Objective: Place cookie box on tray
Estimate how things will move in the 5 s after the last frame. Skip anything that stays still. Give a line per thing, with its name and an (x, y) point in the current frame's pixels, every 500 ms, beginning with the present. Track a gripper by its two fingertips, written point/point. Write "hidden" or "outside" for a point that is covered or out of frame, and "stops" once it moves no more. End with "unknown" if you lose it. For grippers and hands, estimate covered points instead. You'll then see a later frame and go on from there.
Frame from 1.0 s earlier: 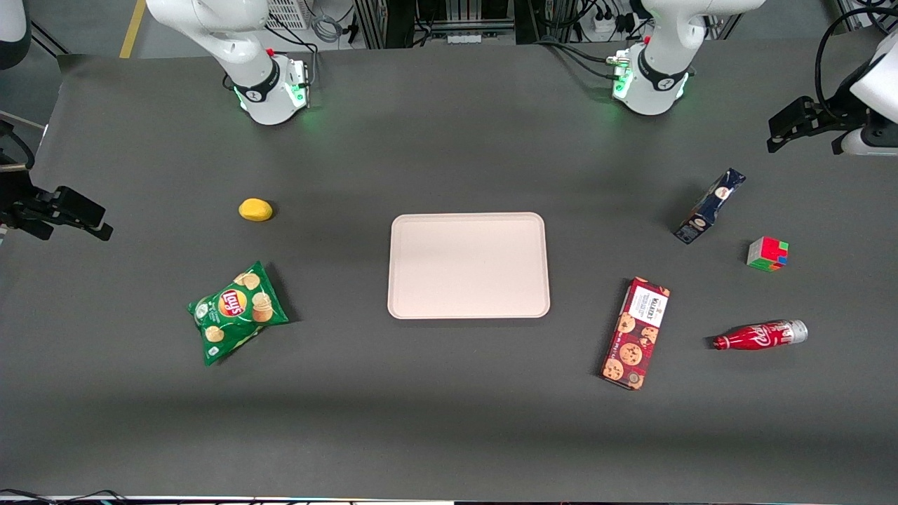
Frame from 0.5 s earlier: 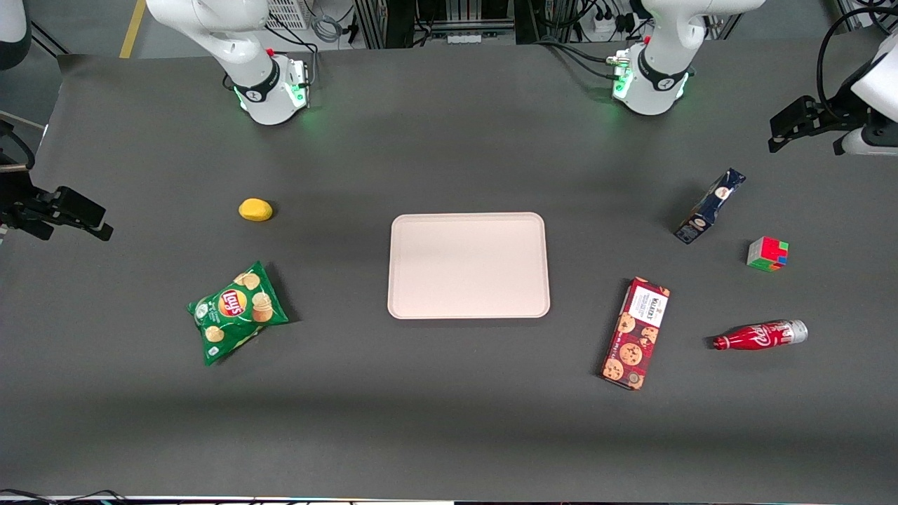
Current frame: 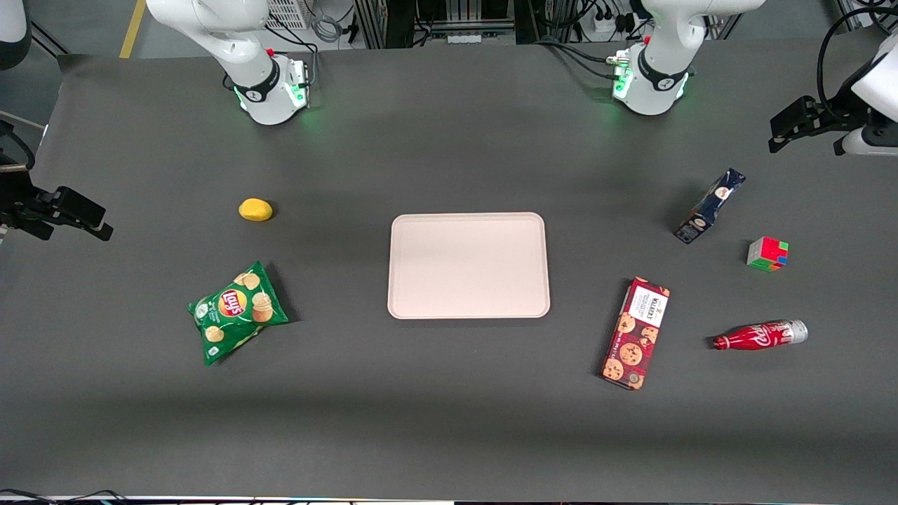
dark blue cookie box: (709, 206) (709, 206) (709, 206) (709, 206) (709, 206) (709, 206) (709, 206) (707, 208) (731, 212) (690, 203) (610, 223)
right gripper: (772, 123)/(770, 147) (772, 123)/(770, 147) (772, 123)/(770, 147) (790, 99)/(786, 123) (757, 122)/(756, 143) (717, 156)/(727, 173) (700, 175)/(716, 191) (704, 194)/(716, 203) (730, 192)/(739, 202) (684, 182)/(697, 189) (603, 207)/(617, 211)

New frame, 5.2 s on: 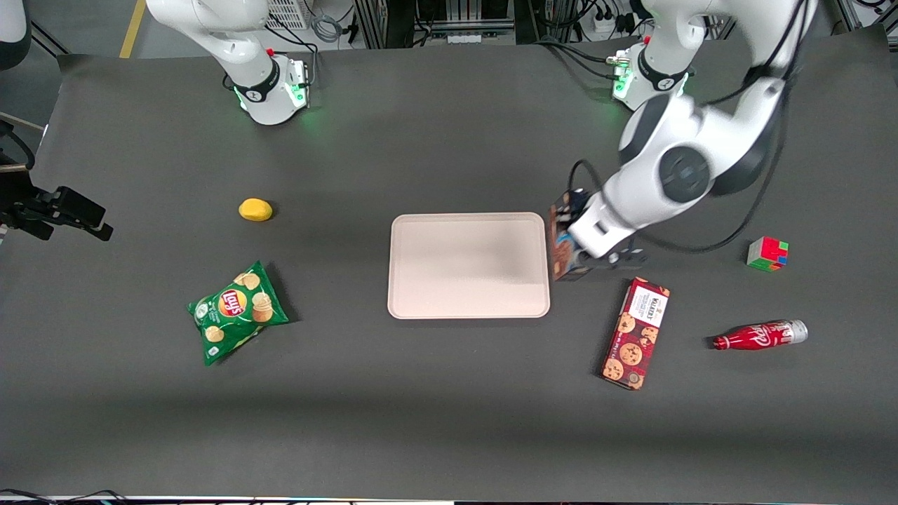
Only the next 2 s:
dark blue cookie box: (568, 238) (536, 261) stops
right gripper: (561, 226)/(575, 229) (528, 251)/(543, 252) (522, 250)/(549, 252) (593, 222)/(616, 230) (738, 136)/(742, 156)

